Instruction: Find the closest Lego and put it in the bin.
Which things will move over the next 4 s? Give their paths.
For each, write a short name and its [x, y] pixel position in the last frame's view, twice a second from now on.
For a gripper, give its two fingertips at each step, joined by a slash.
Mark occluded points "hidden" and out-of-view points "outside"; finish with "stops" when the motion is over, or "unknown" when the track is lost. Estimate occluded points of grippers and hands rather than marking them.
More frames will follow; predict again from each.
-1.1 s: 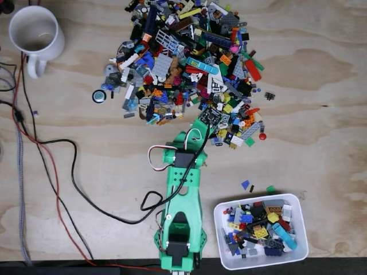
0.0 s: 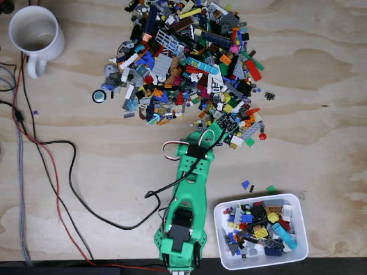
gripper: [202, 146]/[195, 149] [204, 146]/[200, 149] [204, 147]/[200, 149] [206, 145]/[203, 147] [205, 145]/[202, 146] [214, 137]/[211, 139] [252, 173]/[249, 174] [269, 220]/[265, 219] [265, 191]/[254, 192]

